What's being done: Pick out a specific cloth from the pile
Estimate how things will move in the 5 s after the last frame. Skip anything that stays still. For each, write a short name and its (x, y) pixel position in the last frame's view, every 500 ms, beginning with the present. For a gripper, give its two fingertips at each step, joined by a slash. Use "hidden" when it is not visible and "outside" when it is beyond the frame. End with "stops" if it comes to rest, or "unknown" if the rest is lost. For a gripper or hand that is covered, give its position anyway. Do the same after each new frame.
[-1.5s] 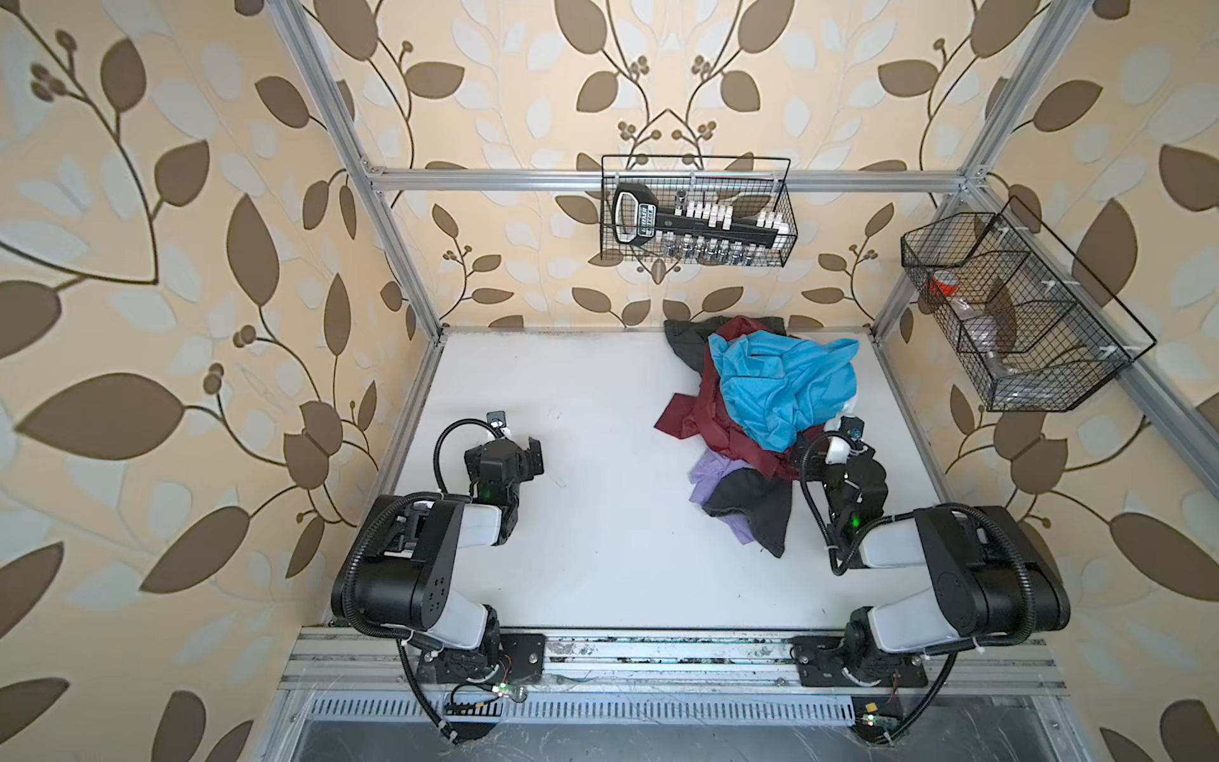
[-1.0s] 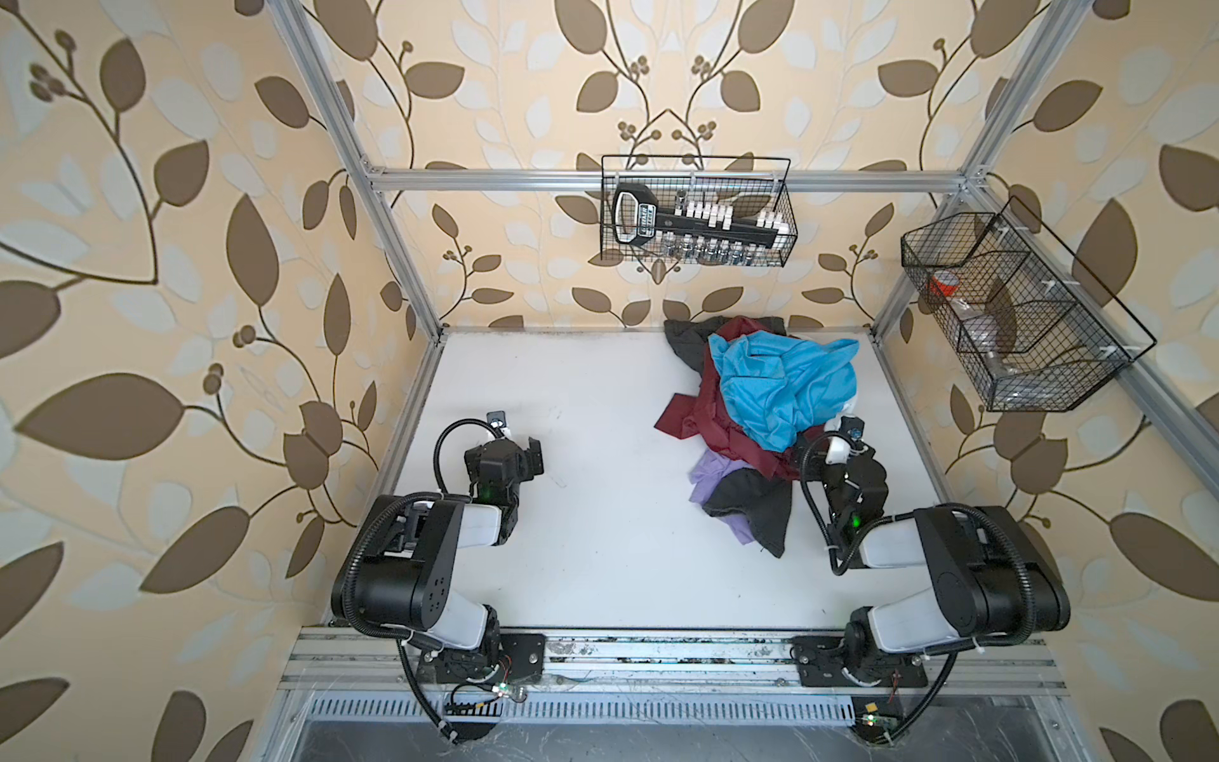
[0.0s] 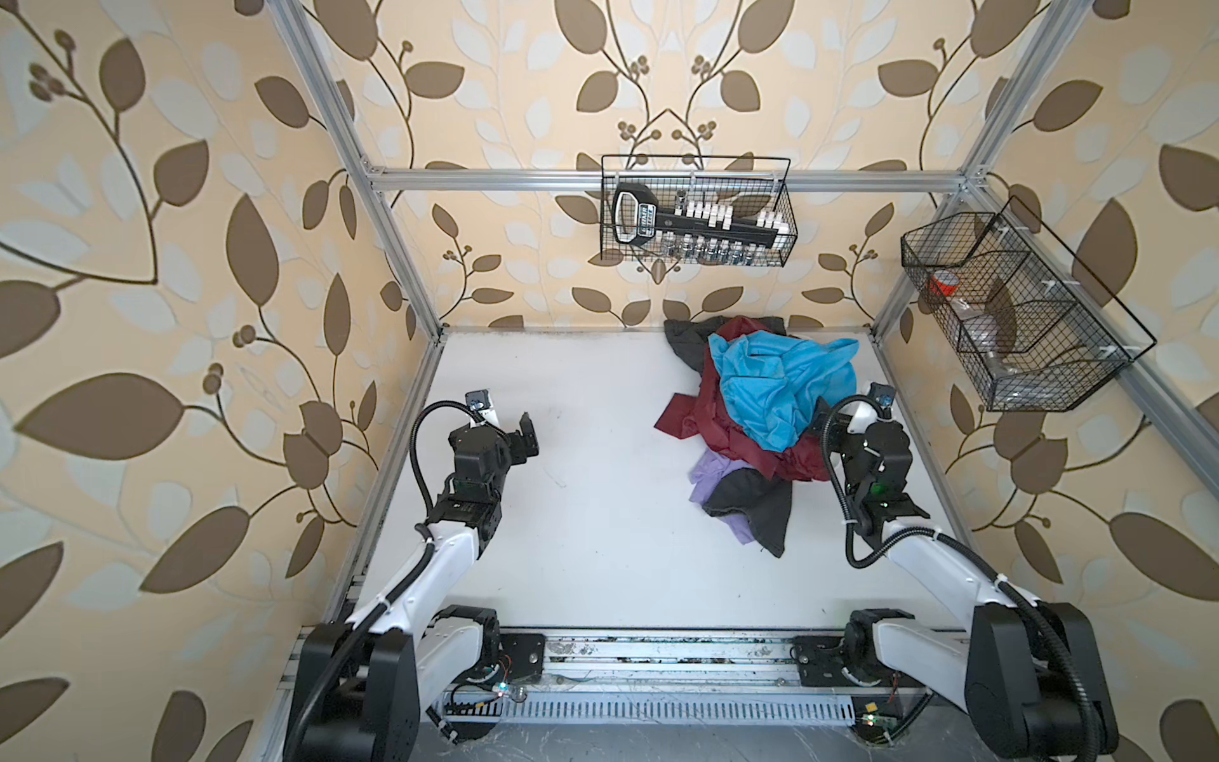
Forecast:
turquoise cloth: (781, 383) (781, 383) (781, 383) (781, 383) (781, 383) (781, 383) (779, 375) (769, 360) (766, 353) (764, 349) (764, 338)
left gripper: (467, 421)/(526, 411) (527, 434)/(572, 443) (587, 448)/(619, 474) stops
right gripper: (819, 398)/(878, 406) (793, 422)/(836, 414) (768, 446)/(794, 423) (767, 447)/(791, 425) (766, 448)/(788, 427) (766, 450)/(785, 429) (779, 431)/(798, 411) (783, 381)/(800, 364) (753, 387)/(773, 367) (749, 398)/(770, 377) (767, 389)/(782, 374)

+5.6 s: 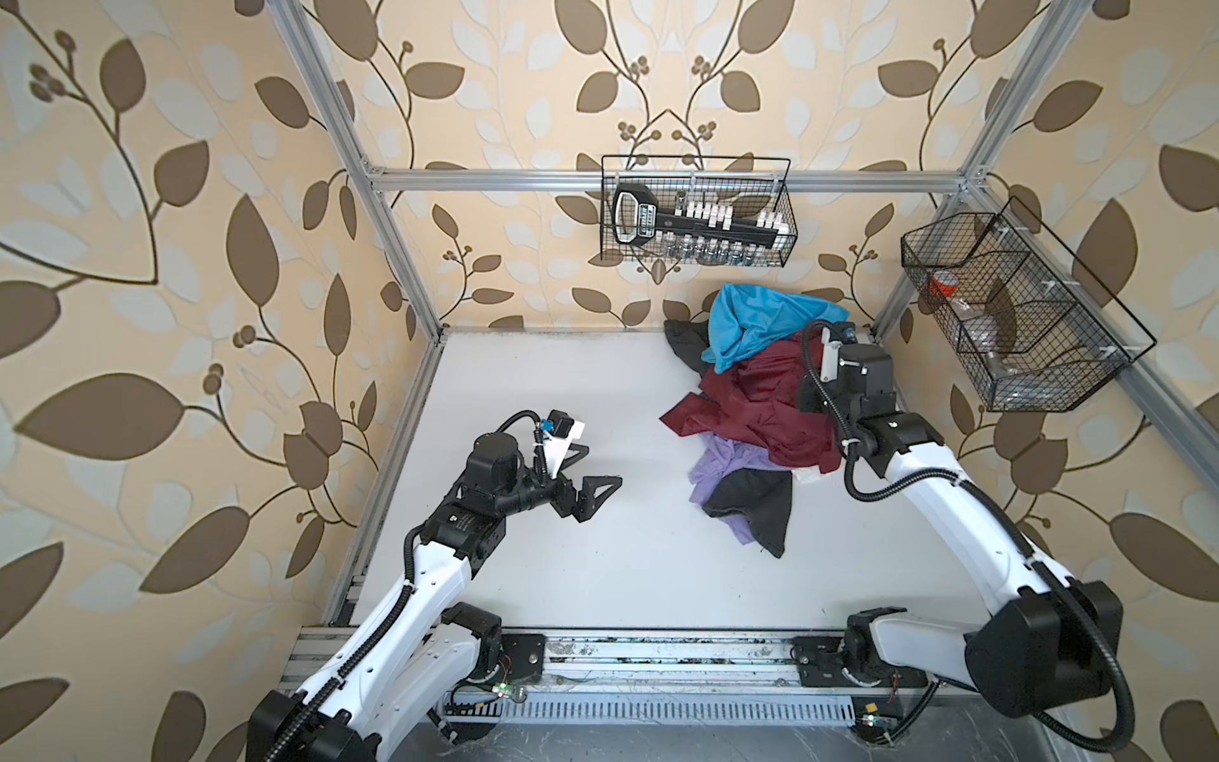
maroon shirt: (766, 398) (801, 368) (833, 339) (859, 311) (835, 286) (710, 306) (581, 332) (552, 356) (539, 391) (539, 415) (541, 415)
turquoise cloth: (764, 322) (739, 320) stops
left gripper: (589, 448)/(623, 480) (590, 448)/(624, 481) (588, 449)/(622, 481) (585, 448)/(621, 480) (575, 443)/(614, 477) (570, 443)/(611, 474) stops
right gripper: (792, 371)/(798, 366) (828, 328)/(834, 323) (857, 298)/(863, 292) (880, 259)/(886, 253) (847, 221)/(853, 215) (717, 229)/(722, 224) (572, 261)/(575, 255) (545, 307)/(547, 301) (528, 364)/(530, 358) (543, 414)/(545, 408) (547, 420)/(549, 407)

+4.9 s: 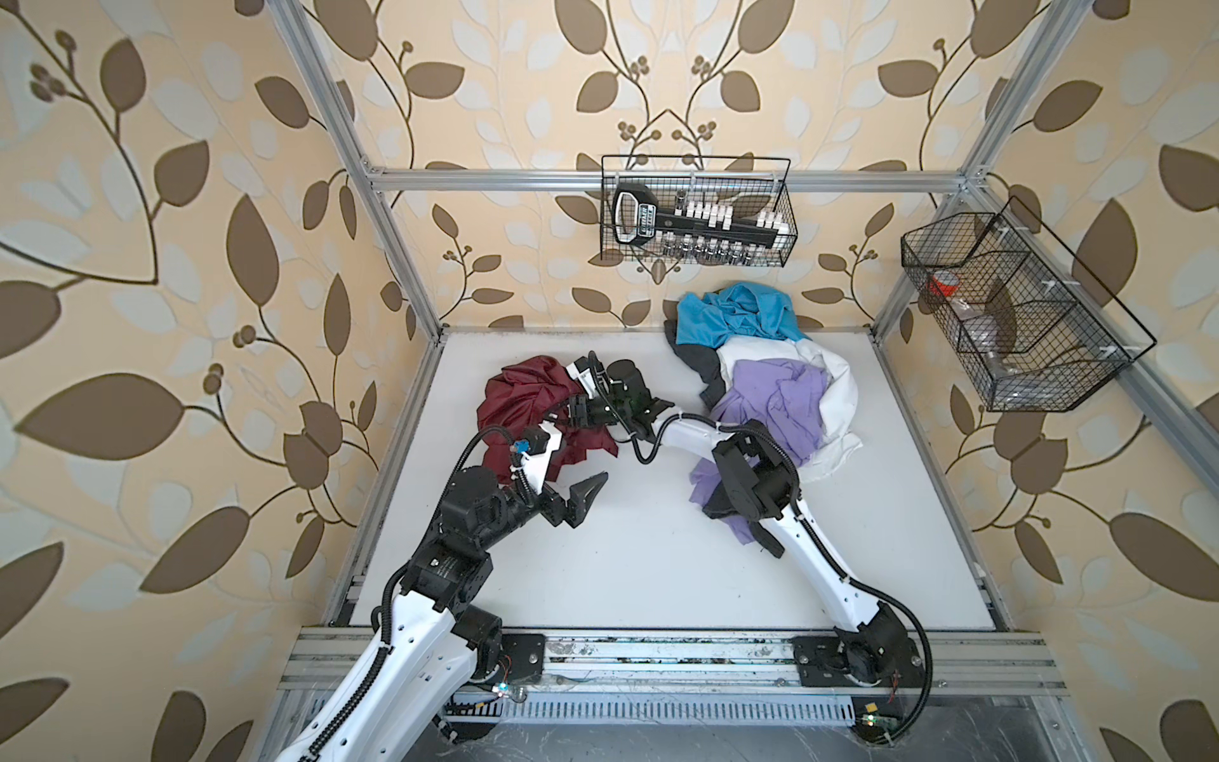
left gripper: (564, 442)/(608, 472) (564, 442)/(608, 474) (566, 444)/(610, 476) (568, 444)/(612, 478) (566, 447)/(611, 478) (512, 442)/(570, 451) (479, 457)/(539, 454) (475, 458)/(537, 451) (470, 446)/(535, 438) stops
right gripper: (547, 419)/(549, 408) (549, 423)/(552, 404) (561, 416)/(568, 397) (617, 422)/(633, 402) (729, 410)/(761, 398) (808, 419)/(862, 420) (812, 432)/(869, 437) (805, 438)/(863, 444) stops

